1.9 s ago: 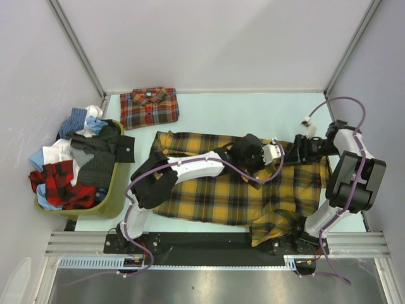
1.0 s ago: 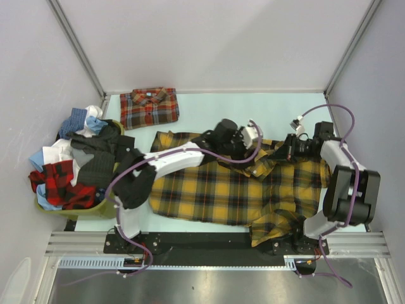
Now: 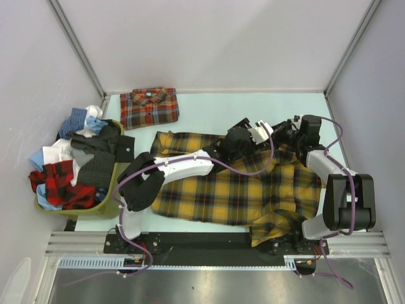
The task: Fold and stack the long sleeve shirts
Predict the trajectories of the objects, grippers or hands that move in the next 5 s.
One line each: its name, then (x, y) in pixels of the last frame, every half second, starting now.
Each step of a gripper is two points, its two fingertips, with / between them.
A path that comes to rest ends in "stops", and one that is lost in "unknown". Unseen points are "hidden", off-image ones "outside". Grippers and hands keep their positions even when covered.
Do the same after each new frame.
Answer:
robot's left gripper: (243, 127)/(254, 140) (244, 135)/(244, 135) (241, 130)/(241, 130) (235, 134)/(235, 134) (233, 147)/(234, 146) (233, 147)/(234, 144) (204, 134)/(217, 125) (200, 117)/(204, 145) (214, 138)/(207, 160) (221, 154)/(214, 173) (219, 172)/(216, 176)
robot's right gripper: (255, 131)/(255, 131) (255, 129)/(255, 133) (285, 120)/(292, 122) (249, 158)/(259, 145) (223, 160)/(234, 147) (228, 156)/(231, 153) (245, 139)/(245, 139) (246, 149)/(246, 149) (225, 175)/(225, 175) (220, 177)/(220, 177) (217, 178)/(217, 178)

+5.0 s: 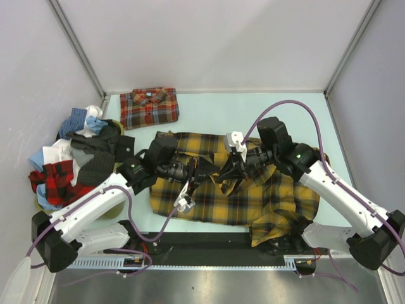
robot's left gripper: (220, 171)/(216, 176) (229, 154)/(229, 154) (263, 179)/(263, 179) (232, 180)/(232, 180) (203, 129)/(203, 129) (183, 139)/(183, 139) (181, 146)/(181, 146) (176, 156)/(182, 154) (169, 143)/(182, 143) (160, 132)/(171, 134) (165, 127)/(171, 128)
robot's right gripper: (217, 178)/(217, 178) (274, 126)/(283, 118) (290, 139)/(292, 138) (301, 175)/(303, 174) (291, 160)/(300, 153) (275, 168)/(281, 160) (288, 153)/(288, 153) (308, 142)/(316, 140) (309, 150)/(316, 151) (312, 143)/(312, 143) (309, 143)/(309, 143)

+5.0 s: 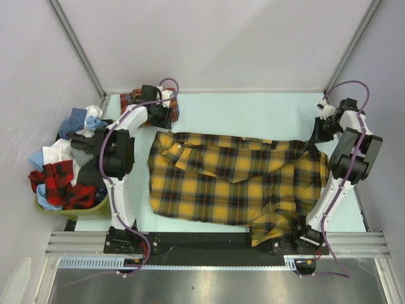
yellow plaid shirt: (240, 184) (240, 184) (234, 177) (234, 172) (234, 169) (234, 169) (234, 169) (235, 167) (235, 163) (235, 157) (235, 154)
robot's left gripper: (165, 127)/(171, 128) (168, 134)/(170, 134) (161, 129)/(161, 129) (161, 127)/(161, 127) (156, 125)/(166, 129) (170, 194)/(172, 207) (169, 194)/(171, 208) (168, 199)/(168, 199) (167, 188)/(167, 188) (169, 157)/(169, 157) (171, 148)/(171, 148)
robot's right gripper: (309, 143)/(309, 143) (310, 141)/(310, 141) (310, 135)/(310, 135) (309, 129)/(309, 129) (317, 134)/(329, 131) (294, 202)/(298, 192) (290, 214)/(292, 202) (296, 200)/(296, 200) (305, 184)/(305, 184) (301, 156)/(301, 156) (294, 142)/(294, 142)

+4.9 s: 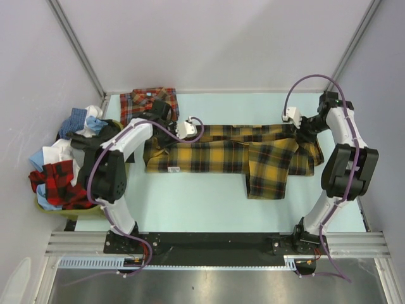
robot's left gripper: (172, 146)/(172, 146) (171, 142)/(171, 142) (158, 138)/(165, 147) (153, 151)/(165, 160) (149, 137)/(161, 144) (158, 151)/(164, 156) (161, 150)/(162, 151) (162, 149)/(162, 149) (163, 140)/(164, 141) (156, 134)/(165, 142) (169, 149)/(177, 158)
robot's right gripper: (297, 142)/(297, 142) (294, 139)/(294, 139) (310, 141)/(318, 134) (306, 161)/(312, 161) (306, 166)/(306, 166) (306, 167)/(310, 167) (292, 146)/(298, 144) (297, 145)/(297, 145) (305, 140)/(305, 140) (309, 144)/(315, 143) (271, 198)/(272, 189)

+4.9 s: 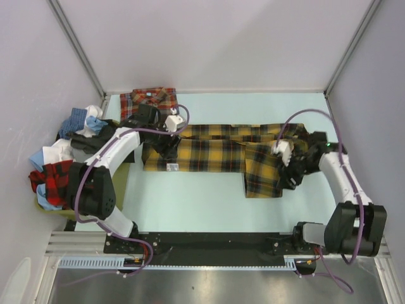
robot's left gripper: (169, 147)/(177, 156) (168, 152)/(176, 161) (168, 152)/(176, 162) (169, 150)/(177, 160) (169, 151)/(176, 160) (170, 143)/(178, 153) (172, 142)/(180, 151) (174, 146)/(181, 155) (180, 146)/(187, 157) (196, 146)/(203, 155) (196, 148)/(204, 157)
robot's right gripper: (277, 187)/(280, 179) (264, 206)/(264, 198) (261, 180)/(261, 180) (262, 197)/(262, 186) (263, 188)/(263, 188) (261, 139)/(261, 139) (261, 129)/(261, 129) (264, 133)/(264, 133) (260, 124)/(260, 123) (268, 140)/(275, 136) (256, 160)/(263, 160)

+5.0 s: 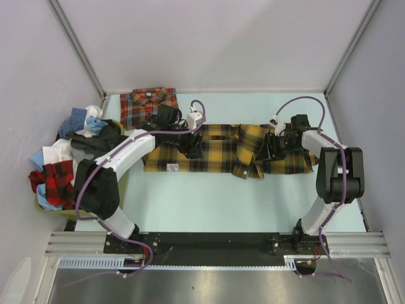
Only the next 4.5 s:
yellow plaid shirt: (232, 149) (232, 149) (234, 141) (234, 139) (234, 139) (232, 143) (231, 146) stops
robot's left gripper: (196, 148)/(204, 157) (189, 149)/(197, 157) (185, 133)/(194, 141) (183, 119)/(194, 127) (174, 127)/(187, 128) (168, 135)/(179, 132) (173, 136)/(181, 130) (185, 145)/(188, 130) (187, 139)/(187, 130) (181, 131)/(181, 131)
robot's right gripper: (256, 160)/(263, 160) (250, 153)/(250, 153) (251, 73)/(251, 73) (247, 65)/(247, 65) (245, 73)/(245, 73) (218, 91)/(218, 91) (202, 110)/(202, 110) (195, 121)/(195, 121) (193, 129)/(193, 129) (192, 135)/(193, 137)

